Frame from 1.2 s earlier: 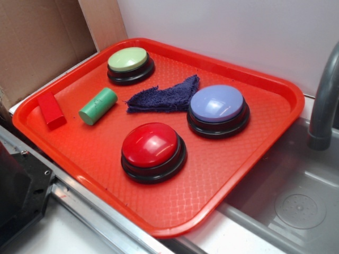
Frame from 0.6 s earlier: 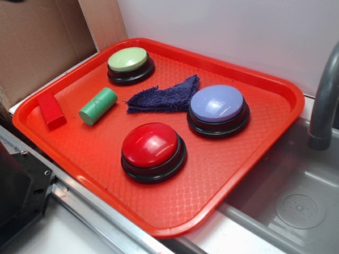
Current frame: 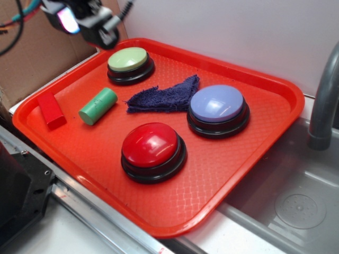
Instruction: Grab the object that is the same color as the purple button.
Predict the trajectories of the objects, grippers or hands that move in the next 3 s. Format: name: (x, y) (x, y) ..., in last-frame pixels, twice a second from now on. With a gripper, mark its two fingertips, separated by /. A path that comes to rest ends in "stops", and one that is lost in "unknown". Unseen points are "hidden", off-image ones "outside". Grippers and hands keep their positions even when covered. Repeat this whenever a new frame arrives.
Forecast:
dark purple cloth: (166, 97) (166, 97) (166, 98) (169, 95) (171, 91) (166, 84) (153, 72)
robot's right gripper: (84, 34)/(114, 45) (122, 59)/(148, 77) (146, 79)/(164, 98) (161, 92)/(171, 109) (166, 95)/(173, 109) (161, 99)/(167, 108) (137, 57)/(147, 63)

